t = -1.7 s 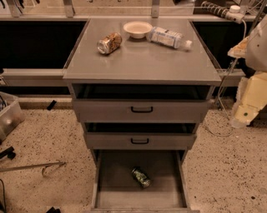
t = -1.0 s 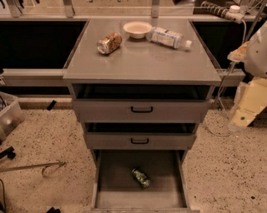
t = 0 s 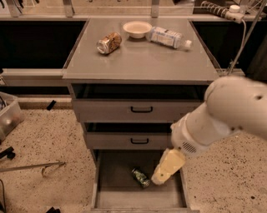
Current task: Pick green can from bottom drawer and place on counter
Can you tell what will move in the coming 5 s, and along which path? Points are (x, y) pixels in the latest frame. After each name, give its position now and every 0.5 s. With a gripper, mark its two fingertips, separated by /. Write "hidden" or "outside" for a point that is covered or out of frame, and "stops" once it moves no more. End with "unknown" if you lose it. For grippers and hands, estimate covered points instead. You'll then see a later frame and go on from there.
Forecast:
robot gripper with yellow fingers: (156, 181)/(172, 127) (152, 185)/(168, 132) (148, 188)/(165, 138) (138, 195)/(155, 152) (134, 193)/(152, 154) (131, 192)/(148, 157) (129, 189)/(149, 159) (127, 183)/(150, 160) (125, 182)/(149, 163) (126, 185)/(149, 167) (131, 185)/(151, 171)

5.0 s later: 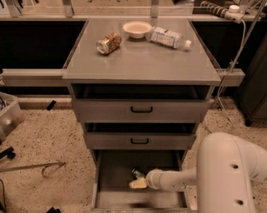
green can: (141, 177) (141, 177) (141, 177) (141, 177) (139, 177) (137, 177) (135, 177) (134, 177) (136, 171) (138, 166) (141, 164)
robot gripper with yellow fingers: (131, 185)/(151, 171) (130, 187)/(150, 172) (129, 189)/(149, 174) (127, 190)/(147, 174) (125, 190)/(144, 173) (129, 187)/(142, 176) (131, 185)/(141, 177) (130, 185)/(140, 177) (131, 178)/(142, 173) (132, 173)/(145, 167) (134, 172)/(148, 165)

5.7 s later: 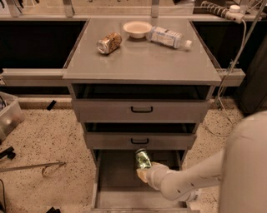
green can: (144, 163) (143, 145) (141, 127) (139, 119) (137, 99) (136, 76) (136, 68) (141, 55) (147, 41) (146, 42) (143, 47)
robot gripper with yellow fingers: (138, 171)/(152, 164) (135, 154)/(151, 147) (133, 136)/(149, 129) (132, 129)/(149, 121) (129, 110)/(147, 101) (128, 88)/(148, 77) (128, 81)/(149, 69) (134, 67)/(153, 57) (140, 53)/(157, 45) (140, 51)/(156, 43) (138, 55)/(153, 46)

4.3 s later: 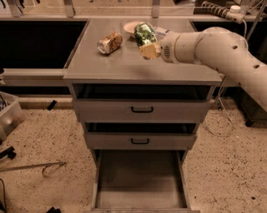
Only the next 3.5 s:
green can: (147, 40) (144, 45) (142, 50) (140, 53) (138, 54) (138, 55) (137, 57) (136, 58)
robot gripper with yellow fingers: (141, 50)/(156, 42) (139, 53)/(154, 45) (137, 57)/(152, 48) (135, 60)/(150, 51) (134, 60)/(149, 51) (133, 61)/(148, 51) (129, 63)/(151, 50) (126, 65)/(154, 49)

